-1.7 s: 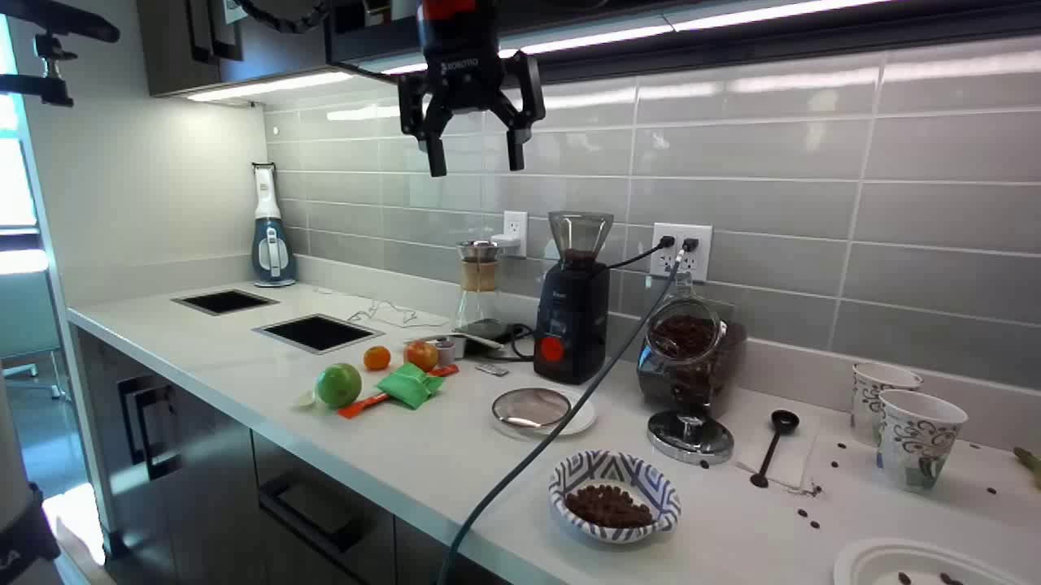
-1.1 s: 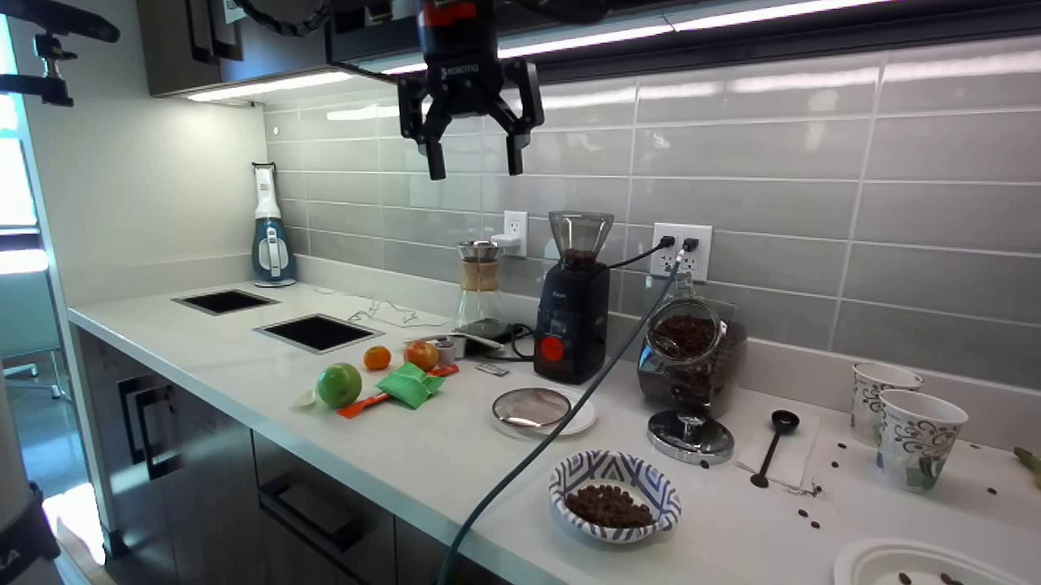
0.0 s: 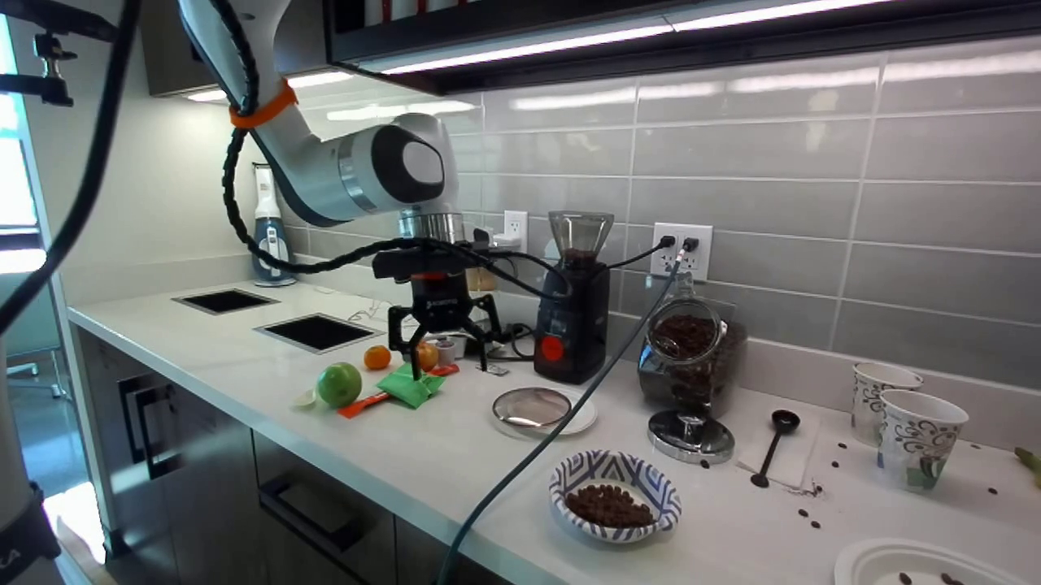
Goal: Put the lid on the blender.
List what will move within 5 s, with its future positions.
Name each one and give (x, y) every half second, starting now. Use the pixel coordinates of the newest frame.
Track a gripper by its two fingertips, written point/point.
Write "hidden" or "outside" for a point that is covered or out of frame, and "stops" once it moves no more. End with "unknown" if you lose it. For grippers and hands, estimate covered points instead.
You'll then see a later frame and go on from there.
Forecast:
gripper: (484, 370)/(423, 379) (495, 385)/(435, 397) (502, 394)/(444, 416) (505, 376)/(458, 406) (502, 376)/(457, 405) (505, 371)/(461, 401) (511, 371)/(471, 406) (515, 382)/(477, 418) (525, 383)/(490, 422) (528, 382)/(495, 421) (532, 379)/(500, 418)

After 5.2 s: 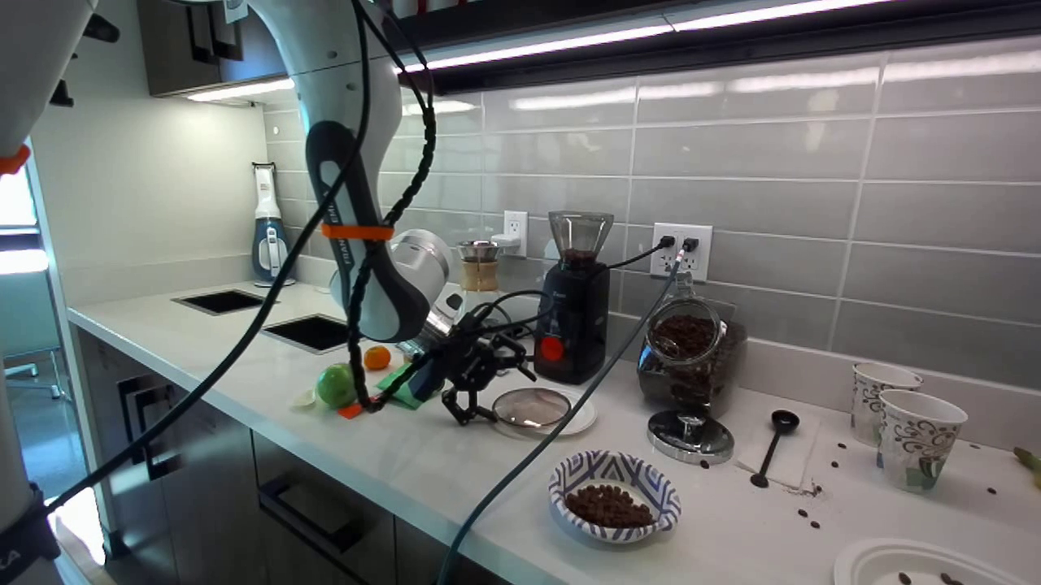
gripper: (533, 378)/(501, 418) (534, 379)/(505, 415) (533, 384)/(509, 413) (533, 385)/(511, 412) (532, 392)/(519, 408) (538, 389)/(530, 399) (540, 391)/(527, 408) (544, 386)/(540, 392) (543, 385)/(538, 391) (538, 383)/(534, 388) (534, 389)/(522, 403)

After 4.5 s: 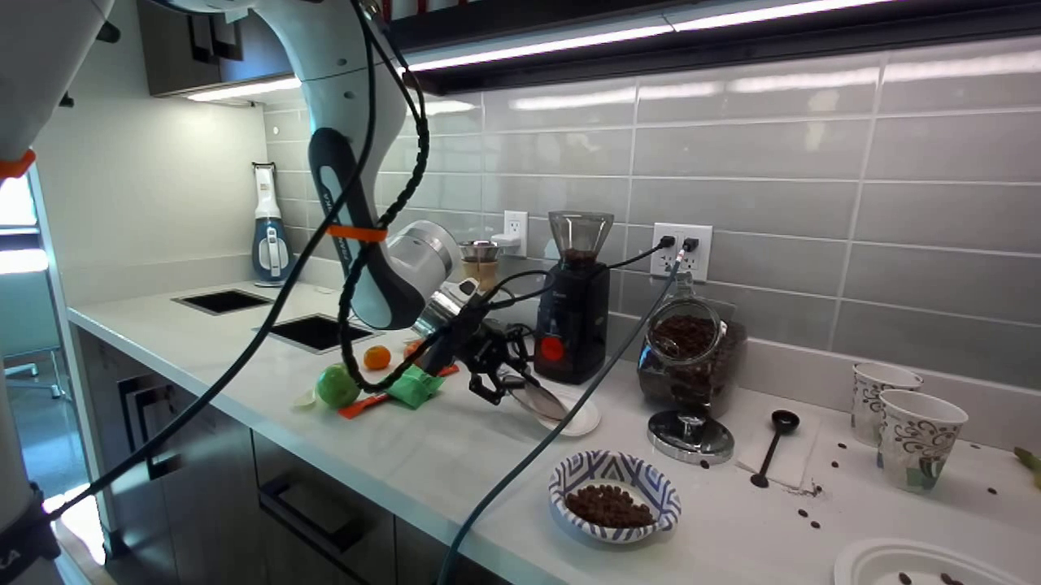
clear round lid: (535, 398) (534, 402) (533, 405) (532, 408) (529, 407) (524, 399) (519, 393) (513, 393) (510, 387) (512, 358) (508, 323)
small white plate: (555, 413) (554, 413) (553, 413) (552, 413) (549, 413) (542, 412) (534, 414) (526, 420) stops
gripper: (538, 383)/(533, 389) (534, 389)/(524, 401) (541, 381)/(516, 411) (538, 385)/(513, 411) (530, 391)/(509, 411) (525, 378)/(518, 385) (527, 372)/(525, 374) (519, 376)/(518, 378) (516, 375)/(515, 377) (517, 347)/(516, 348) (508, 306)/(508, 307)

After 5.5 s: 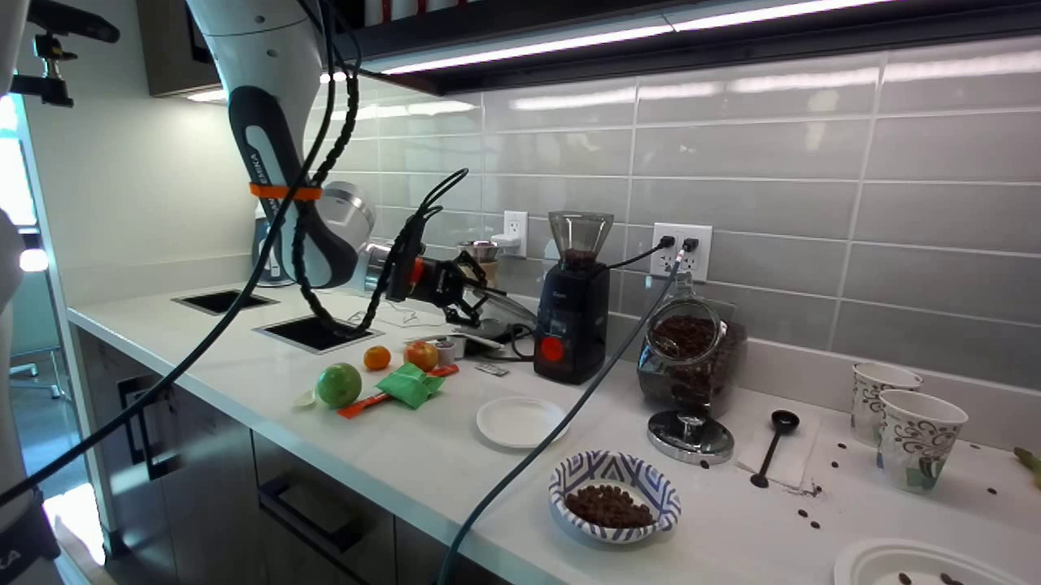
clear round lid: (507, 310) (524, 289) (531, 250) (538, 209) (546, 189) (563, 186) (569, 187) (561, 189) stops
gripper: (505, 294)/(505, 296) (519, 279)/(518, 280) (531, 235)/(531, 237) (533, 199)/(533, 201) (535, 178)/(535, 180) (556, 173)/(556, 175) (554, 171)/(554, 173) (543, 173)/(543, 175) (546, 175)/(546, 177) (556, 179)/(556, 180) (562, 182)/(562, 183)

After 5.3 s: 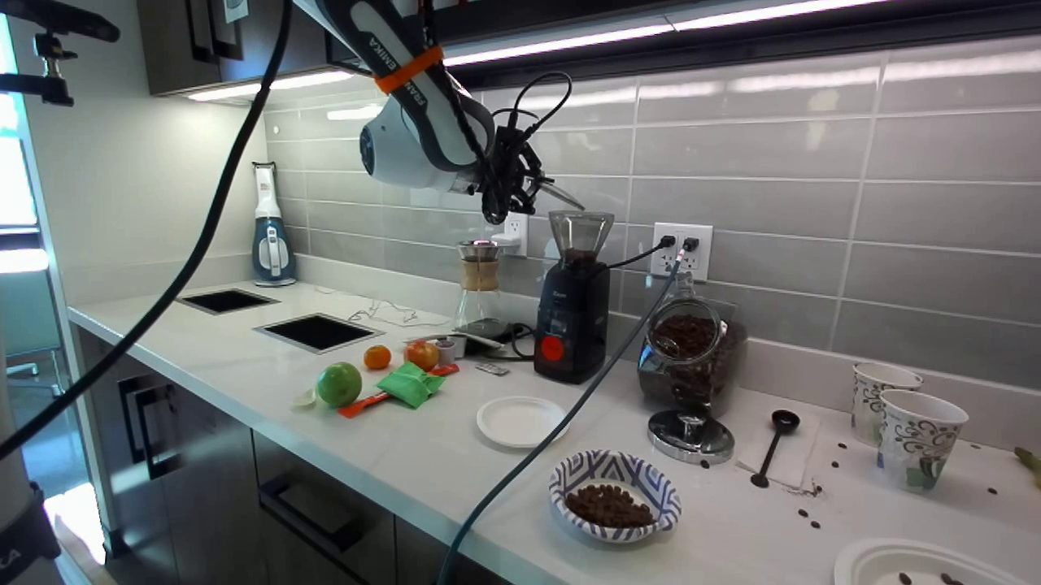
clear round lid: (556, 193) (555, 199) (565, 204) (573, 209) stops
gripper: (549, 181)/(549, 183) (547, 187)/(547, 189) (557, 190)/(556, 192) (559, 194)/(558, 200) (563, 184)/(558, 210) (567, 165)/(557, 209) (563, 166)/(548, 208) (558, 169)/(539, 208) (569, 168)/(550, 208) (562, 167)/(541, 205) (558, 169)/(536, 207)

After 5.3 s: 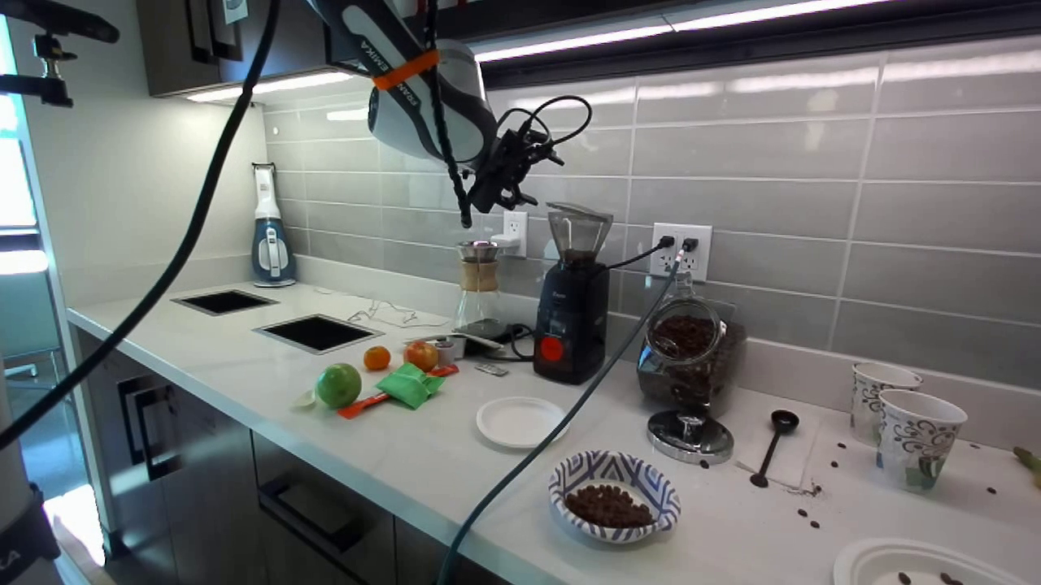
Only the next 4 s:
gripper: (560, 162)/(537, 199) (566, 164)/(539, 197) (571, 174)/(551, 194) (563, 187)/(560, 188) (563, 196)/(563, 196) (565, 207)/(565, 207) (566, 204)/(565, 204) (557, 184)/(550, 187) (548, 176)/(522, 191)

